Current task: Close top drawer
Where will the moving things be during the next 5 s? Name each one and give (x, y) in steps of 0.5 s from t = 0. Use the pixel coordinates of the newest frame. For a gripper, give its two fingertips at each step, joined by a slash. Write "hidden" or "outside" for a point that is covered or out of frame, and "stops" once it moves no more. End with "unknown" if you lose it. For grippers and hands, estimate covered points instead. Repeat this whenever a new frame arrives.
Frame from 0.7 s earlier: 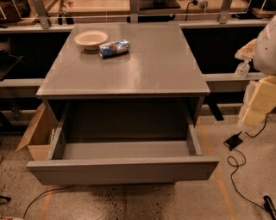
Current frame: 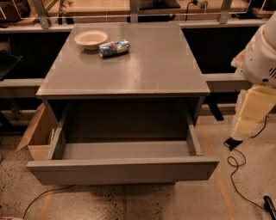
gray top drawer: (124, 144) (124, 144) (124, 144) (124, 144) (124, 144) (124, 144) (124, 144) (124, 144) (124, 143) (124, 141) (124, 135)
robot gripper: (238, 139)/(233, 133) (229, 165)/(224, 159) (220, 191)/(216, 185) (213, 190)/(210, 185) (201, 192)/(198, 186) (185, 194)/(182, 188) (180, 192)/(177, 186) (185, 187)/(182, 180) (186, 182)/(183, 174) (186, 174)/(183, 166) (186, 165)/(183, 156)

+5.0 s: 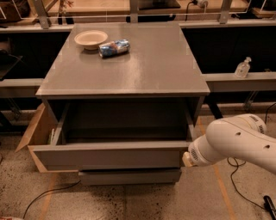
gray top drawer: (124, 135) (124, 131) (124, 129) (124, 129) (124, 126) (124, 123) (124, 121) stops
robot gripper: (186, 165)/(183, 156) (183, 154)/(181, 146) (182, 150)/(179, 142) (181, 149)/(179, 142) (176, 141)/(174, 134) (173, 133)/(171, 125) (171, 128)/(169, 121) (172, 128)/(170, 121) (174, 131)/(172, 123) (179, 136)/(177, 128) (188, 144)/(186, 136)

